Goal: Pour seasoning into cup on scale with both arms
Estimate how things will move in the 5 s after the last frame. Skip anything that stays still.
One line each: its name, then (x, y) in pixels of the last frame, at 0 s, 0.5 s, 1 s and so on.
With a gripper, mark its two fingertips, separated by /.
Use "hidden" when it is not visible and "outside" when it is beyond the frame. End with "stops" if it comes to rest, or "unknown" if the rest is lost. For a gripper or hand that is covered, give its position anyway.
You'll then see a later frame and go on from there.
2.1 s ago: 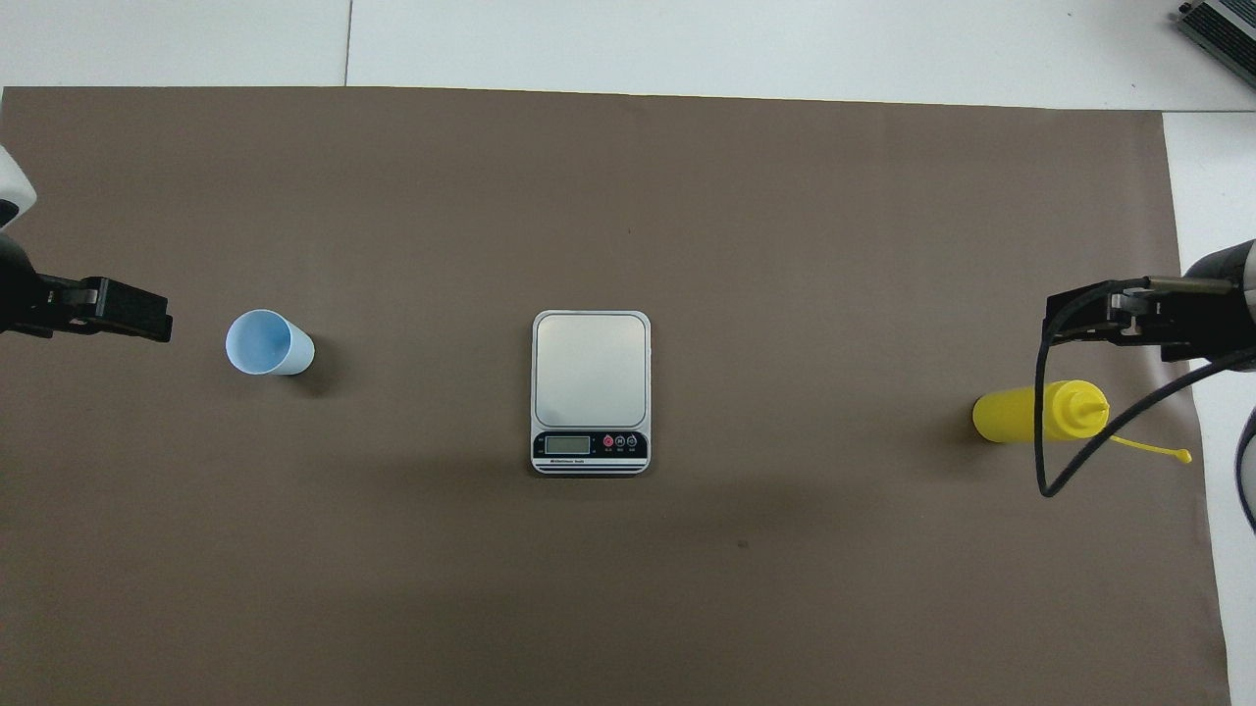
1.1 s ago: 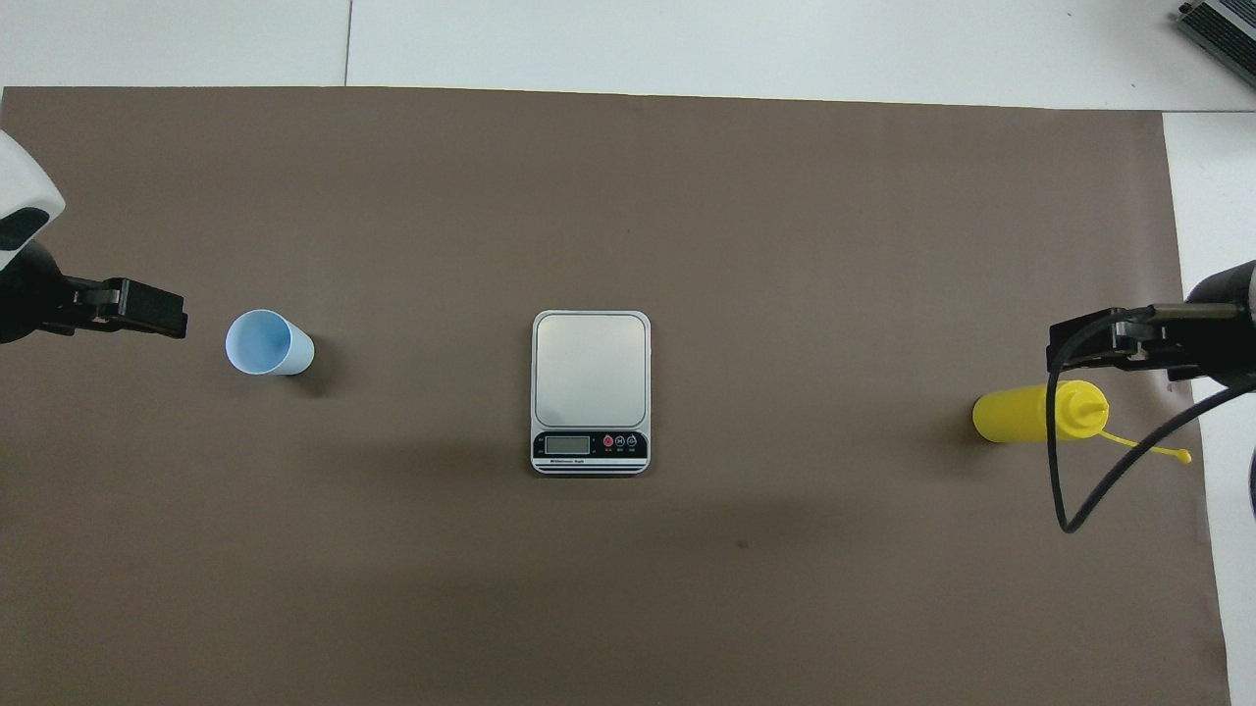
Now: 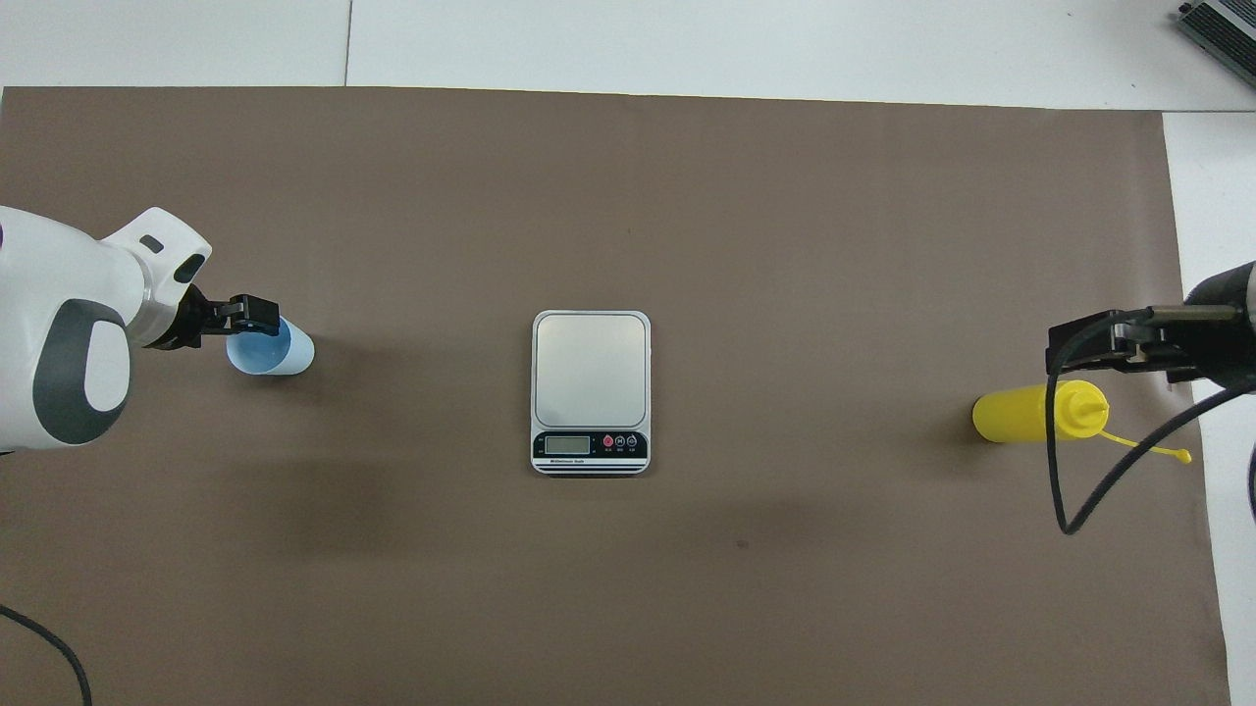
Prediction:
light blue cup: (271, 343) (271, 343) (273, 322) (332, 286) (482, 298) (575, 330) (591, 344) (595, 353) stops
robot's left gripper: (266, 323)/(193, 335) (267, 339)/(228, 346) (250, 328)/(246, 328) (282, 287)/(279, 287) (464, 307)/(461, 307) (564, 341)/(561, 342) (561, 354)/(558, 354) (569, 360)/(566, 360) (585, 358)/(552, 362) (511, 308)/(433, 323) (395, 302)/(305, 306)
robot's right gripper: (1169, 368)/(1055, 361) (1166, 372)/(1053, 365) (1165, 378)/(1052, 370) (1165, 379)/(1053, 371) (1165, 379)/(1052, 372) (1165, 380)/(1052, 372) (1165, 380)/(1052, 372) (1165, 380)/(1052, 372) (1165, 380)/(1052, 372) (1173, 381)/(1059, 373) (1217, 391)/(1094, 382)

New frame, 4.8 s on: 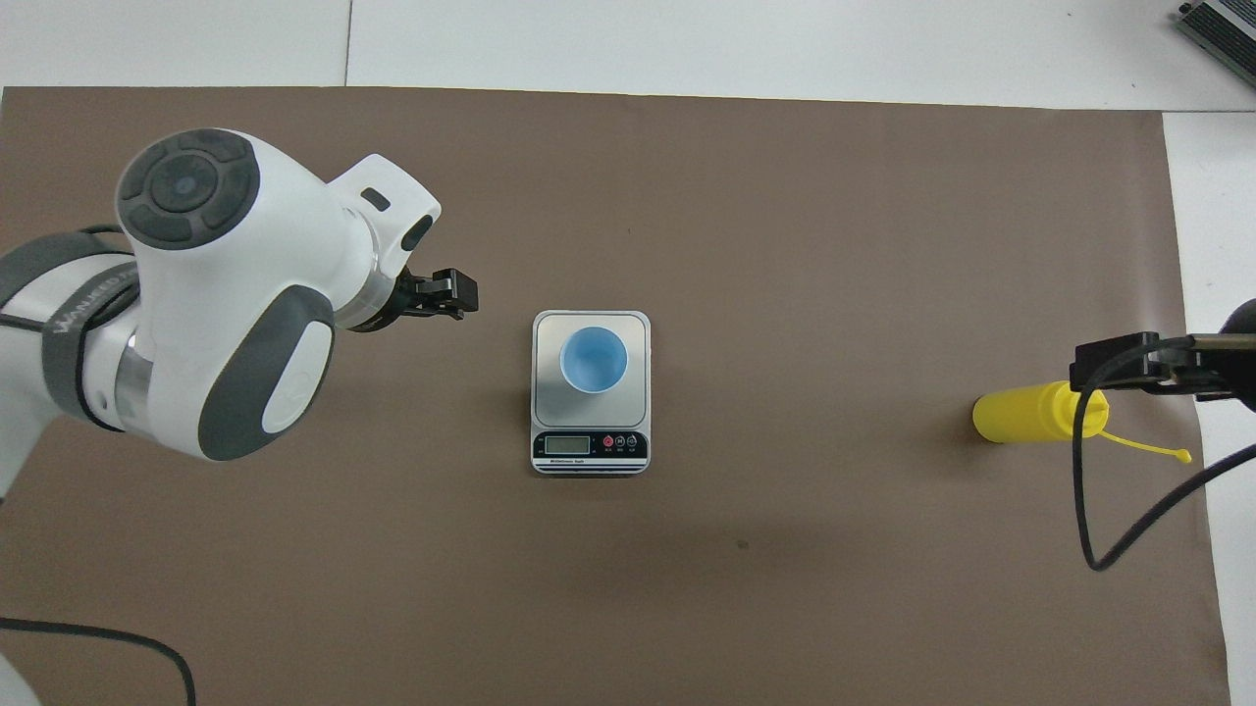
yellow squeeze bottle: (1040, 412) (1040, 412) (1040, 412) (1040, 412) (1040, 412) (1040, 412) (1040, 412) (1040, 412) (1042, 406) (1046, 388) (1028, 362)
robot's left gripper: (451, 305)/(366, 314) (311, 304)/(214, 304) (209, 309)/(103, 307) (146, 321)/(33, 316) (141, 332)/(31, 330) (152, 330)/(42, 329) stops
robot's right gripper: (1198, 386)/(1079, 377) (1245, 396)/(1122, 380) outside/(1183, 359) (1231, 409)/(1164, 349) (1185, 400)/(1131, 336) (1142, 417)/(1097, 354) (1084, 426)/(1049, 360) (1056, 432)/(1028, 363) (1038, 449)/(1015, 383) (1037, 429)/(1023, 379) (1013, 392)/(1001, 346)

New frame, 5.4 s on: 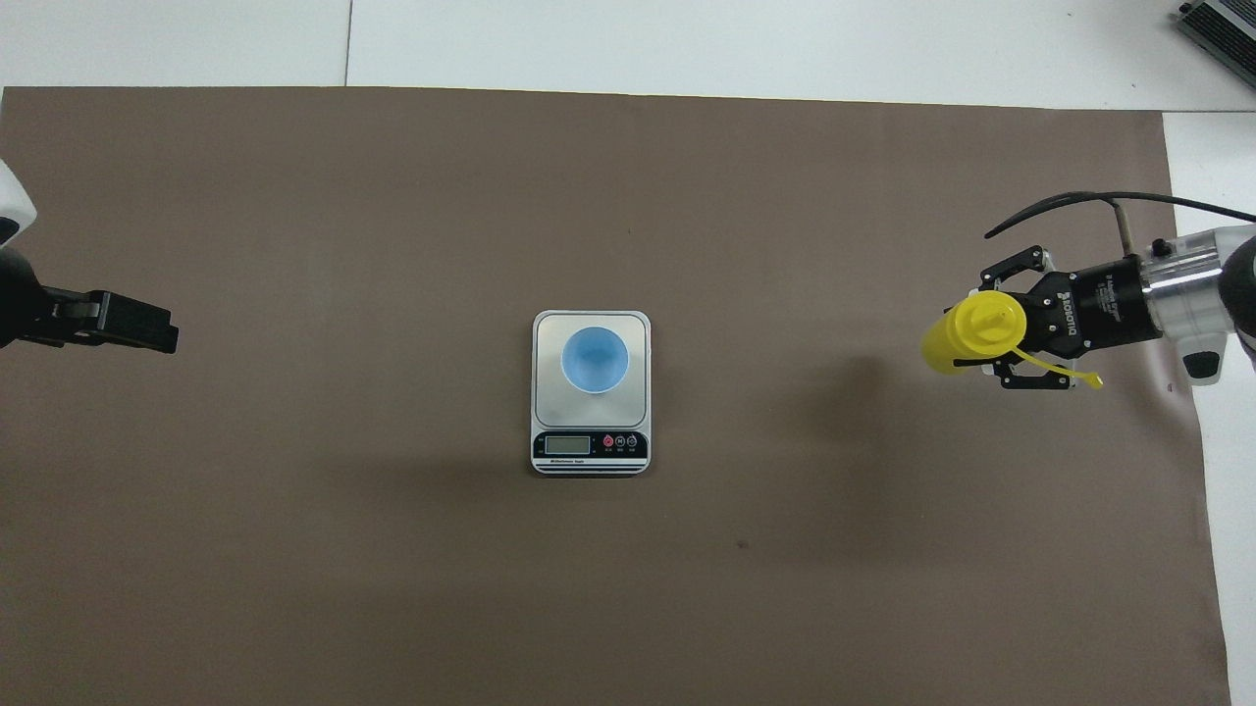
yellow squeeze bottle: (973, 331) (867, 278) (709, 271) (677, 290) (718, 284) (733, 279) (738, 278) (736, 274) (726, 275) stops
robot's right gripper: (954, 361)/(945, 315) (849, 312)/(848, 265) (720, 299)/(719, 252) (708, 303)/(699, 258) (703, 309)/(690, 268) (733, 298)/(716, 257) (725, 310)/(706, 269) (727, 297)/(705, 257) (719, 301)/(695, 263) stops

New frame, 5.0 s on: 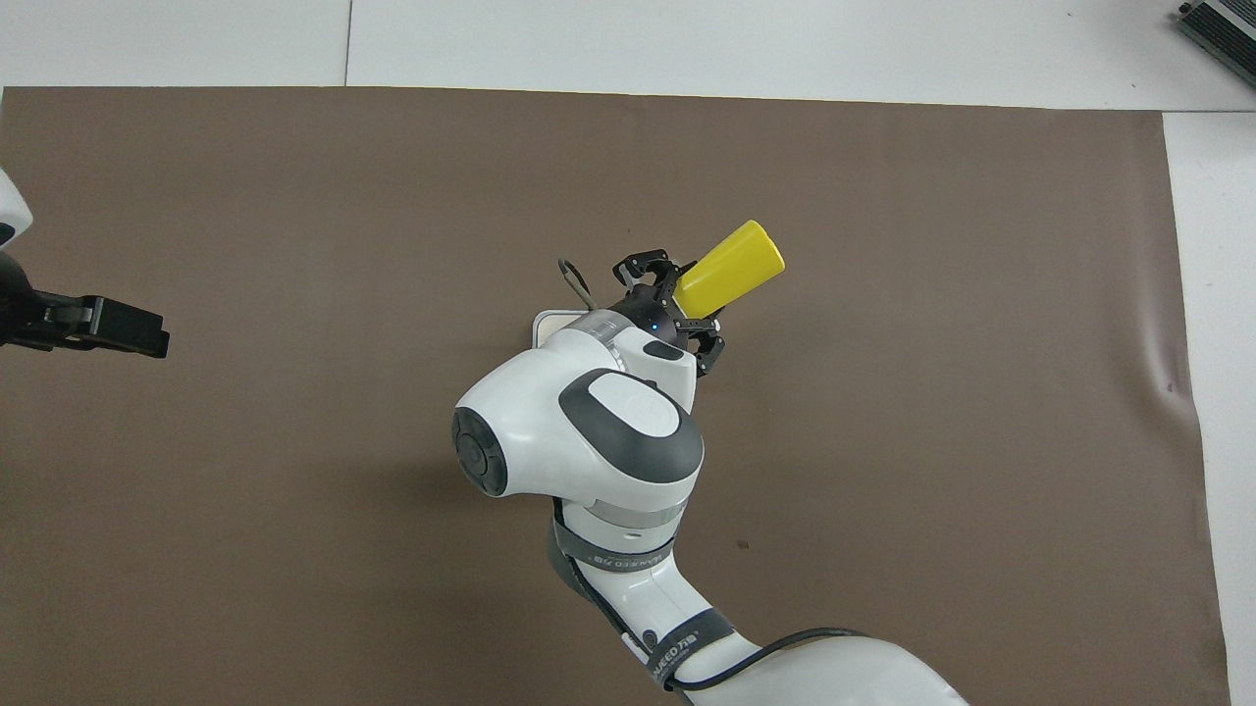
yellow squeeze bottle: (718, 278) (722, 277) (766, 269) (830, 257) (883, 264) (942, 290) (972, 339) (1020, 371) (1043, 379) (1022, 388) (1008, 409)
robot's right gripper: (716, 304)/(691, 266) (720, 302)/(696, 264) (750, 291)/(736, 245) (809, 290)/(804, 238) (892, 291)/(887, 238) (929, 317)/(917, 267) (960, 357)/(934, 317) (1028, 402)/(992, 371) (1050, 394)/(1012, 370) (1017, 412)/(978, 390) (1011, 429)/(975, 406)

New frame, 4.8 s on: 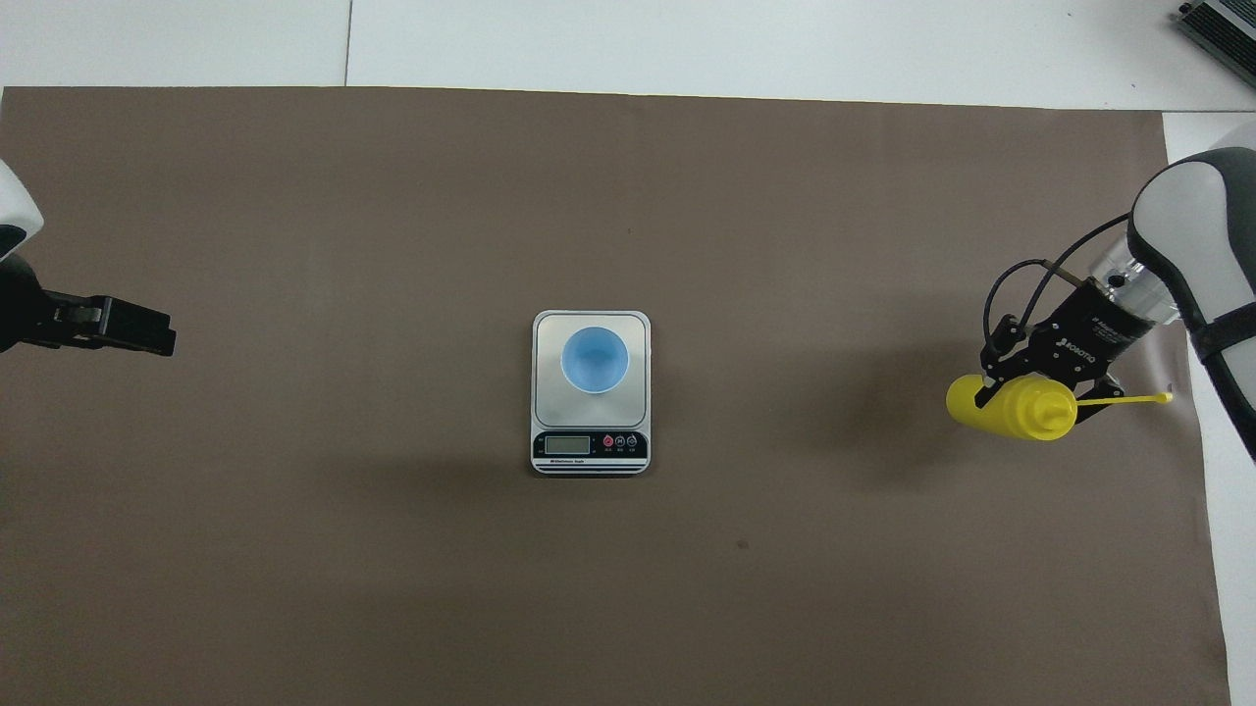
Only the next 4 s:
robot's right gripper: (1017, 426)/(978, 403) (1010, 434)/(972, 410) (1042, 423)/(978, 381) (1079, 386)/(1009, 343) (1101, 355)/(1019, 320) (1052, 317)/(963, 295) (1060, 316)/(968, 294) (1109, 290)/(1009, 266) (1142, 292)/(1032, 278)

